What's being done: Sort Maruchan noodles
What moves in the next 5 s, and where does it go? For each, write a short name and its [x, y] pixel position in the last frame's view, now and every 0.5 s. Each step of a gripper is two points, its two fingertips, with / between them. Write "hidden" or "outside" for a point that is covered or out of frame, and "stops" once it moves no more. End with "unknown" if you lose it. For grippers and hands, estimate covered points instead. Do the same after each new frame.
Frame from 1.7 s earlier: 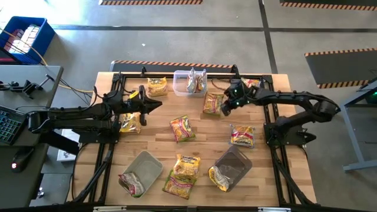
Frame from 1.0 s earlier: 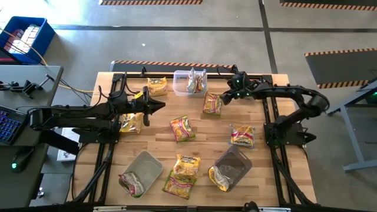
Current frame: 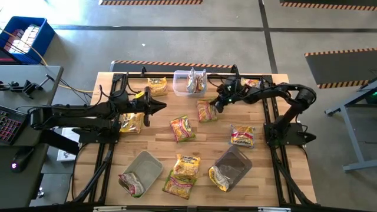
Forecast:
pink and green ramen packet: [207, 111] [201, 115] [196, 119] [192, 120] [188, 119] [186, 117] [182, 115] [179, 113] [178, 111] [178, 111] [180, 109]
robot's left gripper: [167, 105]/[167, 106] [178, 109]/[178, 114] [183, 104]/[184, 112] [185, 108]/[185, 117] [189, 112]/[189, 119] [187, 113]/[187, 115] [176, 111]/[176, 113] [174, 109]/[174, 111] [173, 108]/[173, 110] [171, 106]/[171, 112] [170, 110]/[170, 115]
robot's right gripper: [210, 104]/[210, 104] [204, 110]/[204, 110] [199, 114]/[199, 114] [192, 114]/[192, 114] [188, 114]/[188, 114] [194, 116]/[194, 112] [203, 122]/[204, 113] [190, 122]/[190, 110] [179, 122]/[179, 113] [179, 115]/[180, 111] [186, 110]/[187, 107]

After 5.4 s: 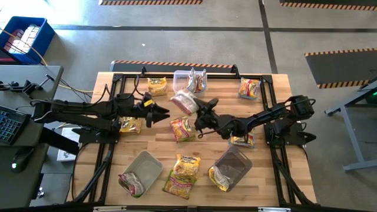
pink and green ramen packet: [185, 102] [185, 101] [184, 99] [183, 98] [183, 98] [178, 99] [166, 108] [165, 110] [167, 110] [168, 110] [170, 109]
robot's left gripper: [170, 111]/[170, 115] [176, 110]/[175, 112] [181, 104]/[181, 105] [186, 101]/[185, 102] [185, 100]/[185, 100] [179, 101]/[180, 102] [163, 112]/[164, 112] [163, 112]/[164, 112] [168, 114]/[168, 114] [168, 116]/[168, 116] [167, 114]/[167, 118]
robot's right gripper: [192, 103]/[193, 101] [194, 100]/[194, 98] [193, 97]/[194, 95] [190, 96]/[191, 94] [190, 97]/[191, 94] [195, 94]/[196, 89] [196, 94]/[196, 93] [190, 125]/[191, 120] [177, 117]/[176, 112] [172, 111]/[172, 108] [174, 108]/[175, 106]

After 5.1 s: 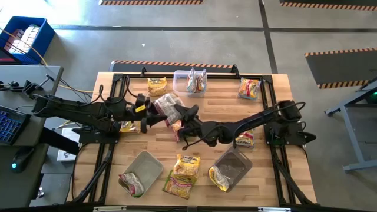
pink and green ramen packet: [170, 109] [172, 109] [173, 110] [175, 114] [177, 119] [171, 130] [155, 152] [138, 173] [132, 182] stops
robot's left gripper: [167, 113]/[167, 118] [163, 111]/[165, 119] [164, 109]/[165, 120] [172, 112]/[172, 123] [174, 116]/[173, 125] [172, 120]/[172, 123] [155, 150]/[154, 152] [138, 176]/[136, 177] [134, 181]/[133, 182] stops
robot's right gripper: [176, 107]/[176, 105] [188, 99]/[190, 95] [182, 109]/[183, 104] [178, 117]/[179, 113] [177, 122]/[177, 118] [177, 123]/[178, 114] [188, 119]/[189, 114] [184, 122]/[184, 122] [181, 125]/[181, 125] stops

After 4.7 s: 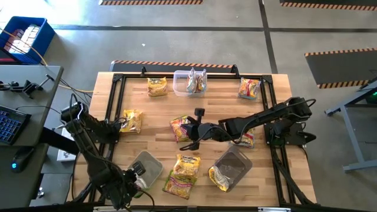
pink and green ramen packet: [132, 184] hidden hidden hidden hidden hidden hidden [127, 190] stops
robot's left gripper: [134, 181]/[133, 182] [134, 180]/[133, 182] [134, 181]/[132, 182] [135, 183]/[133, 184] [134, 182]/[132, 184] [135, 185]/[131, 189] [131, 189]/[127, 194] [142, 184]/[142, 184] [164, 161]/[164, 162] [173, 151]/[172, 157] [181, 152]/[178, 159]
robot's right gripper: [182, 125]/[182, 125] [182, 125]/[182, 125] [182, 126]/[182, 126] [182, 126]/[182, 126] [182, 127]/[182, 127] [182, 127]/[182, 127] [183, 127]/[183, 127] [186, 131]/[186, 131] [193, 134]/[193, 134] [198, 131]/[198, 131] [199, 131]/[199, 131]

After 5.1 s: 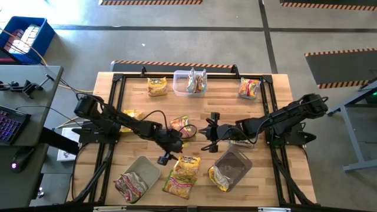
yellow ramen packet: [187, 166] [187, 164] [188, 158] [188, 157] [188, 156] [188, 155] [187, 154] [187, 153] [188, 151] [196, 146] [217, 144]
robot's left gripper: [182, 154]/[178, 160] [181, 157]/[181, 157] [184, 147]/[184, 147] [185, 147]/[185, 147] [186, 146]/[186, 146] [187, 145]/[187, 145] [187, 145]/[187, 145] [185, 144]/[185, 144] [174, 137]/[174, 138] [169, 126]/[169, 126] [169, 129]/[169, 129]
robot's right gripper: [199, 131]/[199, 131] [199, 130]/[199, 130] [200, 144]/[199, 138] [195, 150]/[190, 142] [193, 154]/[188, 147] [193, 155]/[187, 148] [192, 156]/[187, 150] [190, 154]/[188, 153] [189, 152]/[187, 150] [195, 146]/[195, 143] [218, 147]/[221, 144]

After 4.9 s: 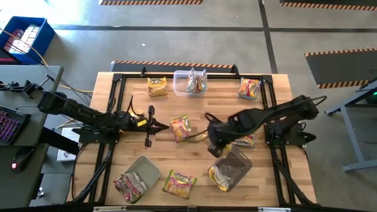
yellow ramen packet: [216, 142] [219, 154] [222, 167] [222, 171] stops
robot's left gripper: [169, 128]/[169, 128] [169, 131]/[169, 131] [169, 129]/[169, 129] [169, 129]/[169, 129] [169, 129]/[169, 129] [169, 129]/[169, 129] [169, 129]/[169, 129] [170, 126]/[170, 126] [169, 116]/[169, 116] [179, 116]/[180, 119] [185, 115]/[186, 120]
robot's right gripper: [214, 144]/[216, 141] [227, 162]/[230, 159] [224, 168]/[227, 166] [224, 169]/[227, 167] [221, 171]/[225, 167] [219, 178]/[224, 172] [215, 179]/[216, 173] [201, 152]/[201, 152] [202, 126]/[202, 126] [202, 121]/[202, 121] [203, 123]/[203, 123]

